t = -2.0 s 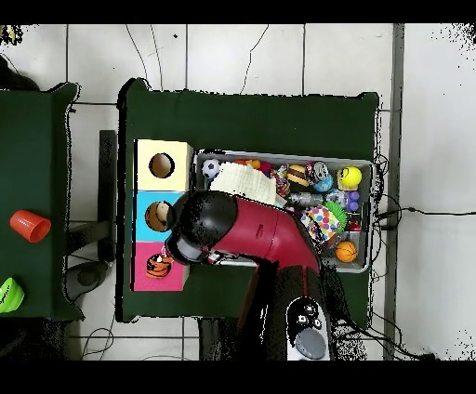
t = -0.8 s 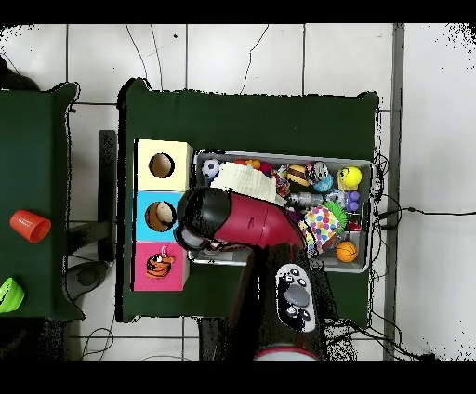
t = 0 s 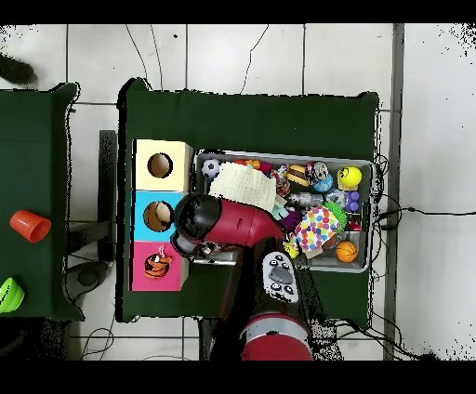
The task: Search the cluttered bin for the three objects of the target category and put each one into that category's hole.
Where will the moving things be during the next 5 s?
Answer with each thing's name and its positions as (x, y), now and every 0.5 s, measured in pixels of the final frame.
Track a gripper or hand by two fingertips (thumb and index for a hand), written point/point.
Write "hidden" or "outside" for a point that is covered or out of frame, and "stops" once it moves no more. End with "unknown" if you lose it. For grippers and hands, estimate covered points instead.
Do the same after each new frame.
gripper: (192, 241)/(204, 249) (181, 246)/(193, 255) (177, 245)/(190, 255) (183, 248)/(195, 258) (189, 251)/(201, 261) (189, 249)/(201, 259) (189, 249)/(200, 259) (189, 249)/(200, 258) (189, 249)/(200, 258) (186, 249)/(198, 258) (168, 245)/(181, 254)

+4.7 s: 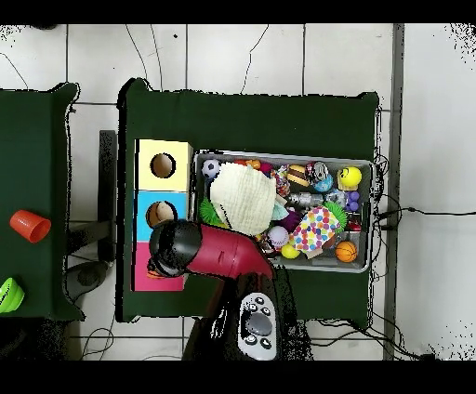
gripper: (183, 249)/(195, 258) (162, 243)/(175, 251) (165, 240)/(177, 249) (169, 239)/(181, 248) (160, 246)/(172, 254) (142, 268)/(155, 275) (147, 279)/(160, 287) stops

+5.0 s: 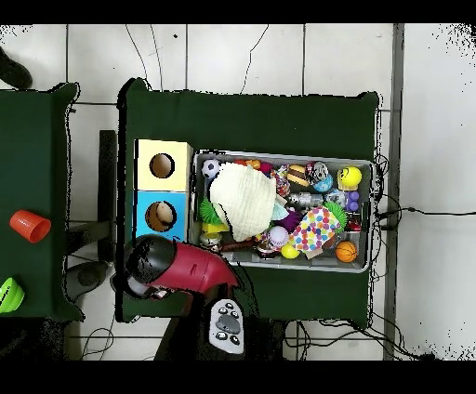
orange plastic cup: (31, 226) (31, 226) (31, 226) (31, 226) (31, 226) (31, 226) (28, 226) (7, 219) stops
green plastic bowl: (10, 296) (10, 296) (10, 296) (10, 296) (10, 296) (10, 296) (10, 296) (10, 296) (10, 296) (6, 284) (5, 270)
stack of colourful bowls: hidden hidden hidden hidden hidden (63, 31) (36, 38) (41, 45) (46, 48) (48, 48) (51, 47)
hand on the left: outside outside outside outside outside (91, 94)/(83, 106) (46, 189)/(40, 206) (8, 207)/(0, 220) (12, 259)/(1, 267) (8, 273)/(1, 280) (23, 169)/(19, 183)
hand on the right: outside outside outside outside outside outside (64, 30)/(61, 47) (68, 33)/(65, 52) (72, 37)/(70, 58) (74, 38)/(71, 59) (78, 36)/(76, 55)
gripper: (148, 279)/(160, 289) (150, 280)/(161, 289) (153, 279)/(164, 289) (168, 280)/(180, 290) (179, 271)/(191, 280) (176, 268)/(188, 277) (173, 267)/(185, 276) (173, 267)/(185, 276) (190, 267)/(203, 276) (216, 261)/(229, 273) (213, 243)/(226, 253)

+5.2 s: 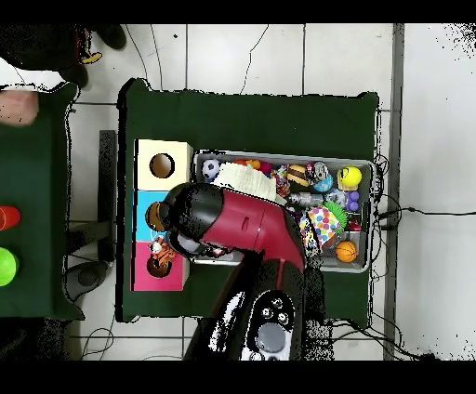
hand on the left: (36, 104)/(31, 120) outside (47, 68)/(60, 79) (13, 88)/(33, 106) outside outside outside outside (46, 59)/(54, 65) (52, 60)/(58, 64) (20, 92)/(19, 104)
gripper: (205, 234)/(218, 244) (183, 217)/(195, 227) (172, 207)/(184, 217) (173, 202)/(184, 212) (171, 197)/(182, 207) (171, 198)/(182, 208) (168, 202)/(179, 212) (169, 212)/(180, 222) (168, 212)/(179, 222) (167, 213)/(178, 223) (159, 231)/(172, 241)

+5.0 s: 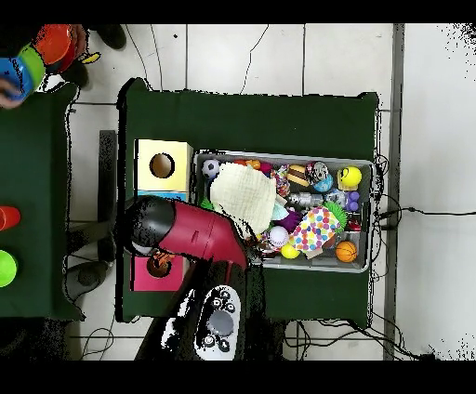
stack of colourful bowls: (52, 48) (36, 53) (24, 54) (24, 54) (24, 55) (25, 54) (26, 53) (38, 53) (55, 53) (49, 41) hidden
hand on the left: (20, 92)/(19, 104) outside outside outside outside outside outside outside (49, 56)/(57, 74) outside outside
hand on the right: (77, 36)/(76, 57) (62, 42)/(63, 67) (52, 46)/(54, 72) (52, 46)/(54, 73) (53, 46)/(54, 74) (54, 46)/(56, 73) (56, 44)/(57, 71) (67, 44)/(66, 69) (86, 46)/(83, 73) (83, 37)/(78, 58) outside
gripper: (160, 230)/(172, 240) (160, 231)/(173, 241) (167, 223)/(179, 232) (174, 224)/(186, 234) (174, 224)/(186, 234) (174, 229)/(185, 238) (161, 243)/(173, 252) (144, 263)/(156, 272) (141, 269)/(153, 278) stops

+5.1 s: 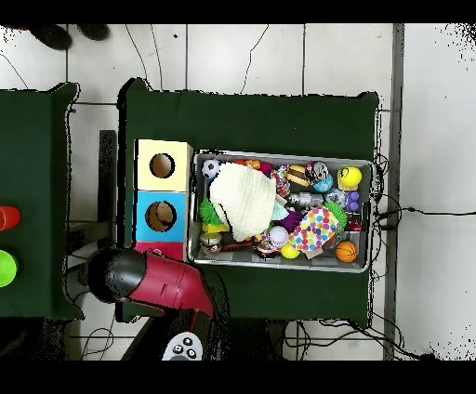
gripper: (145, 268)/(156, 278) (152, 272)/(164, 283) (157, 265)/(168, 276) (159, 263)/(171, 274) (170, 256)/(181, 267) (179, 249)/(189, 260) (179, 249)/(190, 260) (178, 250)/(189, 261) (171, 258)/(183, 269) (163, 263)/(176, 274) (167, 249)/(180, 260)

